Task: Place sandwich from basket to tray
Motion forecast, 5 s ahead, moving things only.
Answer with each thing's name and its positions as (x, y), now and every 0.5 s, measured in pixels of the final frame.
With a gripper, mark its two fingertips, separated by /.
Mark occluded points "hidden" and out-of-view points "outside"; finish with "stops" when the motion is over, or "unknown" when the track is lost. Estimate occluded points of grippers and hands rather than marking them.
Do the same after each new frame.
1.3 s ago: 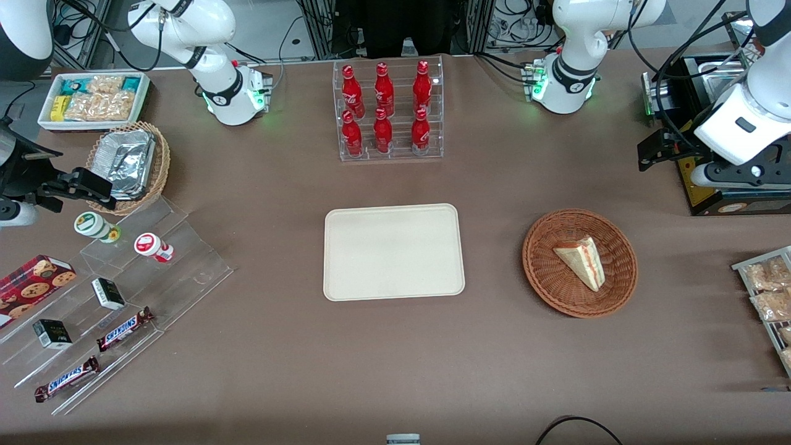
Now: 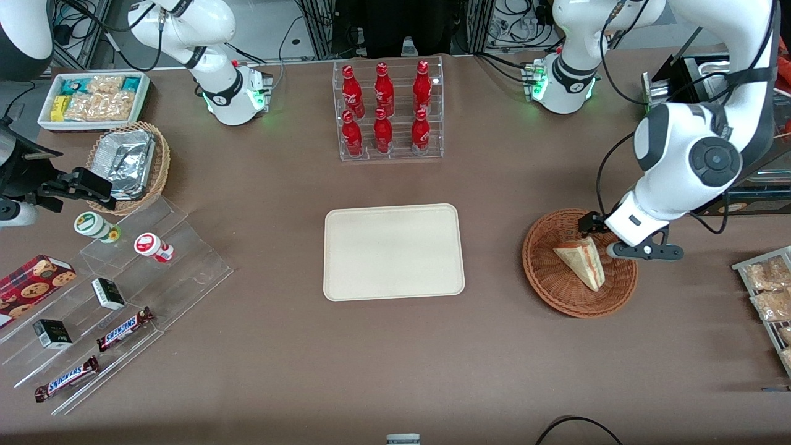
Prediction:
triangular sandwich: (583, 261) (583, 261) (583, 261) (583, 261) (583, 261) (583, 260) (542, 266) (500, 273) (461, 265) (423, 257) (394, 251)
gripper: (586, 234)/(625, 236) (582, 243)/(618, 239) (581, 252)/(610, 235) (577, 254)/(604, 236) (569, 261)/(594, 244) (577, 252)/(586, 246) (571, 247)/(576, 244) (496, 250)/(502, 250) (435, 246)/(441, 246) (400, 236)/(406, 235) (390, 234)/(395, 233)

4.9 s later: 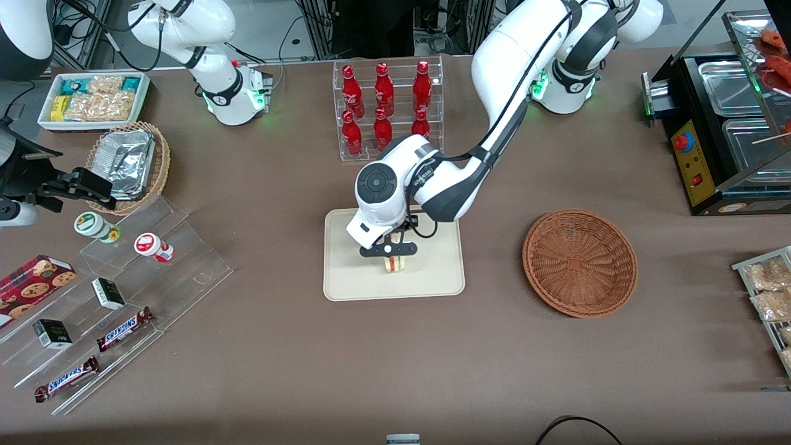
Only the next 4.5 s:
gripper: (390, 232)/(396, 231) (390, 237)/(396, 236) (390, 239)/(395, 239) (382, 241)/(396, 239) (368, 235)/(403, 231) (381, 223)/(420, 223) (454, 243)/(496, 245) (558, 245)/(602, 253) (618, 212)/(666, 219) (658, 183)/(712, 187)

